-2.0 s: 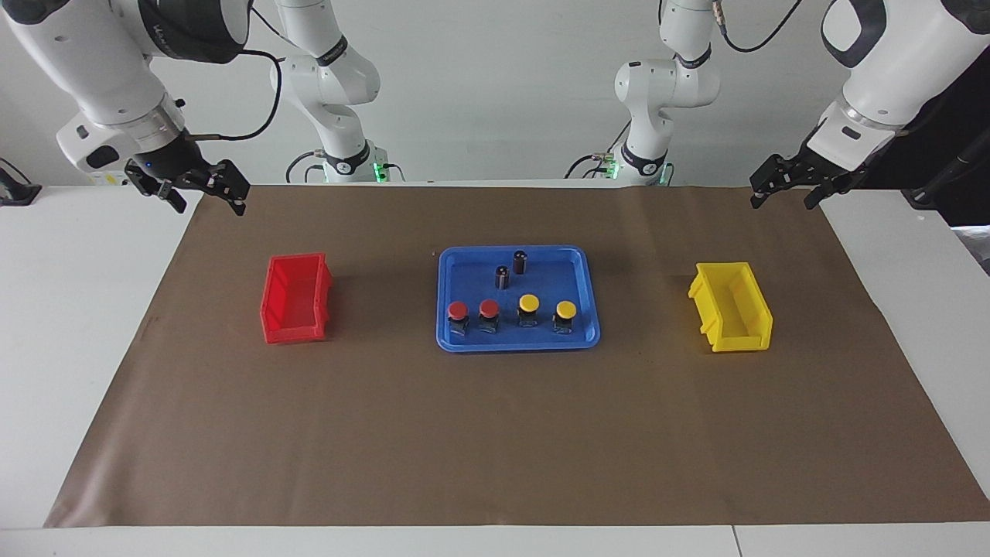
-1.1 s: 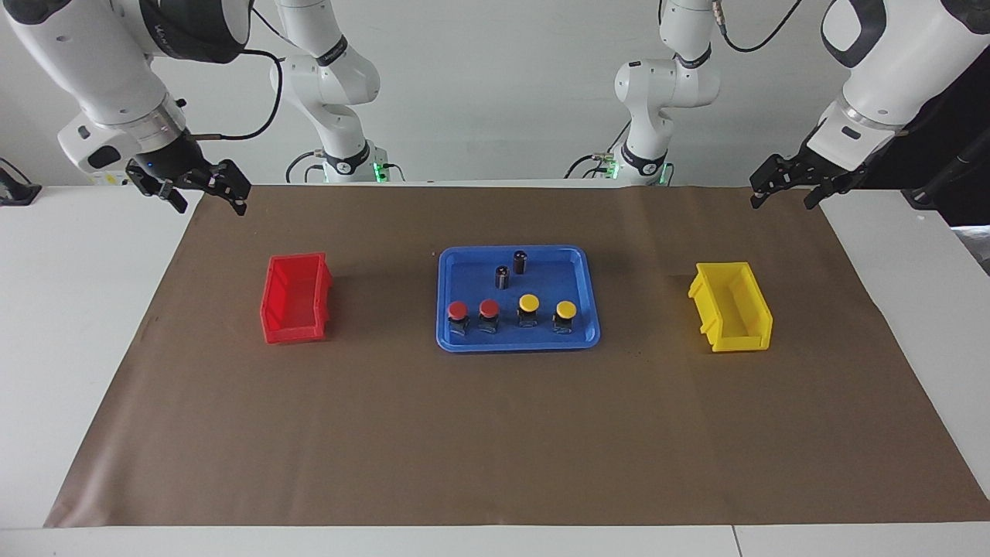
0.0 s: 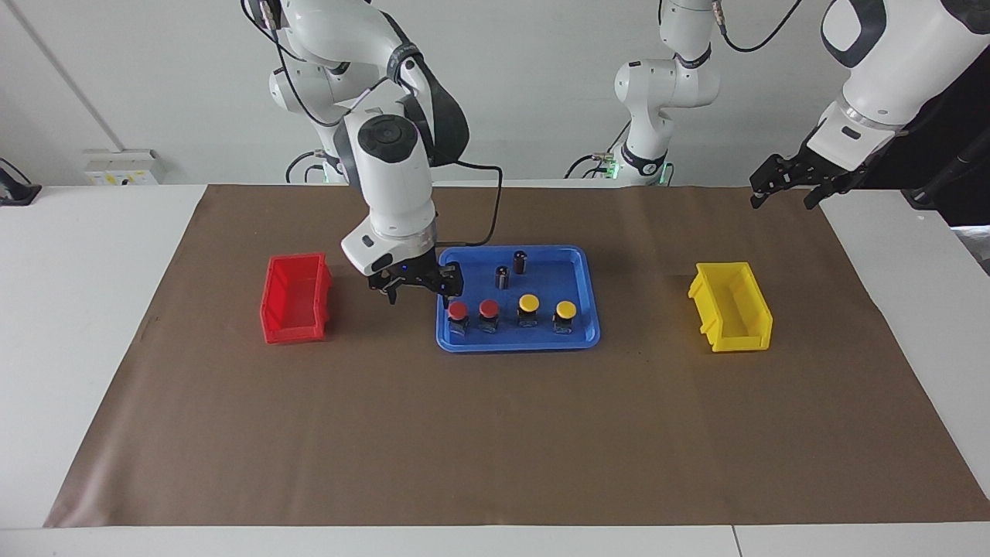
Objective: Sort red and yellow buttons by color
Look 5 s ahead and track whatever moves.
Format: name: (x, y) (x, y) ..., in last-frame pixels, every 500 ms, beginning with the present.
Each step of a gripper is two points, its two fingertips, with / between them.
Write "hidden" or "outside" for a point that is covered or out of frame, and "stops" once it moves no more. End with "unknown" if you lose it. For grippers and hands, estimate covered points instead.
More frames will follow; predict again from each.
red push button: (458, 317) (458, 317) (458, 317) (457, 317) (439, 310) (387, 293) (346, 284) (305, 276) stops
yellow push button: (565, 317) (565, 317) (565, 317) (565, 317) (565, 317) (565, 317) (565, 317) (565, 317) (564, 315) (561, 309) (628, 284)
robot's left gripper: (757, 204)/(807, 204) (757, 204)/(807, 204) (746, 201)/(796, 202) (650, 213)/(699, 211) (598, 256)/(644, 255) (571, 287)/(614, 287) (557, 307)/(595, 306) (549, 312)/(584, 310) (554, 314)/(578, 312) (555, 313)/(574, 312) (610, 268)/(630, 266)
robot's right gripper: (395, 301)/(444, 306) (429, 309)/(473, 312) (438, 313)/(473, 315) (442, 316)/(469, 317) (445, 318)/(464, 318) (343, 276)/(365, 276) (265, 270)/(286, 267) (276, 273)/(296, 270) (285, 276)/(303, 273) (278, 277)/(308, 272) (273, 267)/(305, 262)

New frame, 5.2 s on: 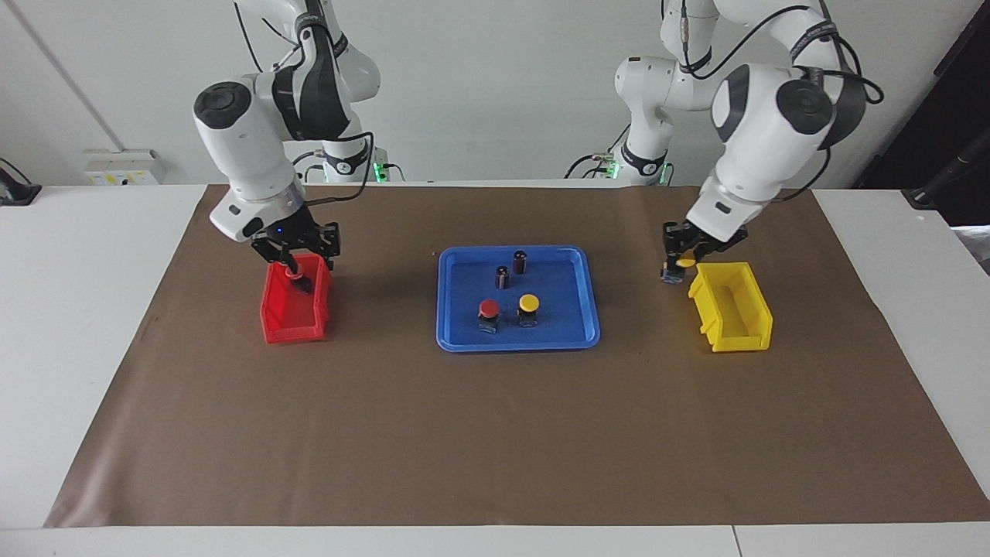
red push button: (489, 316) (489, 316) (489, 316) (489, 316) (488, 316) (474, 311) (369, 284) (290, 282) (284, 293) (289, 298) (293, 302)
yellow push button: (678, 268) (733, 279) (736, 292) (733, 296) stops
robot's left gripper: (688, 260)/(709, 260) (739, 271)/(758, 270) (736, 288)/(754, 287) (731, 292)/(748, 291) (727, 294)/(746, 292) (725, 293)/(745, 291) (726, 291)/(757, 288) (708, 279)/(740, 275) (566, 282)/(600, 277) (525, 309)/(559, 304) (514, 304)/(548, 299)
robot's right gripper: (309, 272)/(342, 269) (456, 280)/(489, 280) (472, 318)/(503, 318) (476, 317)/(506, 316) (477, 315)/(500, 315) (474, 314)/(493, 314) (343, 270)/(366, 269) (265, 289)/(287, 284) (268, 293)/(289, 288) (278, 299)/(298, 295) (282, 303)/(303, 298)

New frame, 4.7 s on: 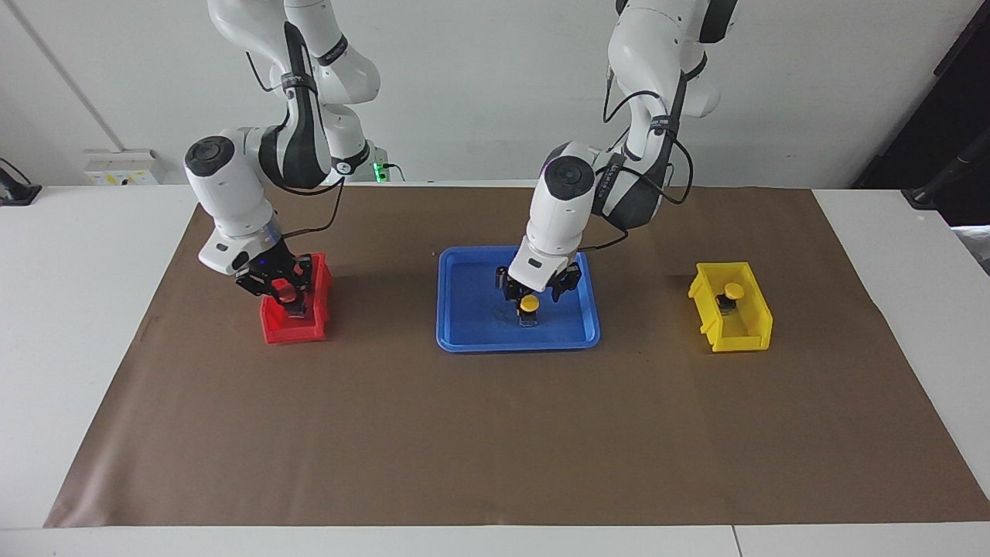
yellow push button: (527, 311) (528, 311) (529, 311) (569, 296) (690, 285) (745, 305) (741, 309) (741, 312) stops
robot's left gripper: (518, 306)/(553, 300) (511, 304)/(544, 298) (515, 308)/(540, 303) (523, 299)/(541, 295) (689, 277)/(710, 275) (749, 299)/(768, 297) (738, 303)/(756, 301) (733, 305)/(751, 302) stops
robot's right gripper: (280, 301)/(300, 297) (278, 303)/(306, 297) (263, 292)/(292, 285) (219, 246)/(272, 238) (173, 221)/(228, 219) (170, 209)/(224, 208) (157, 206)/(212, 207) stops

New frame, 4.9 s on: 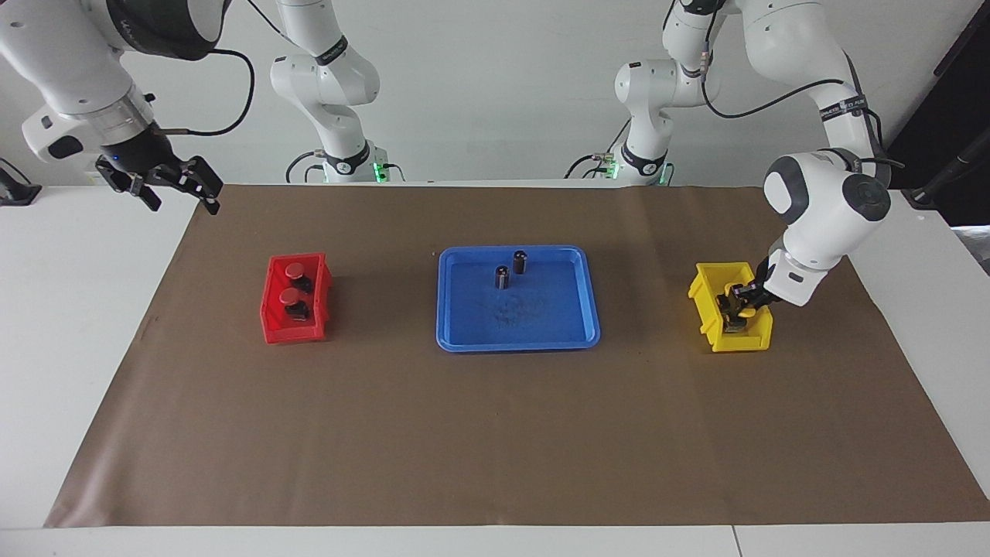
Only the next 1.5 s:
robot's left gripper: (735, 313)/(752, 310) (733, 313)/(755, 309) (747, 293)/(784, 288) (749, 246)/(796, 242)

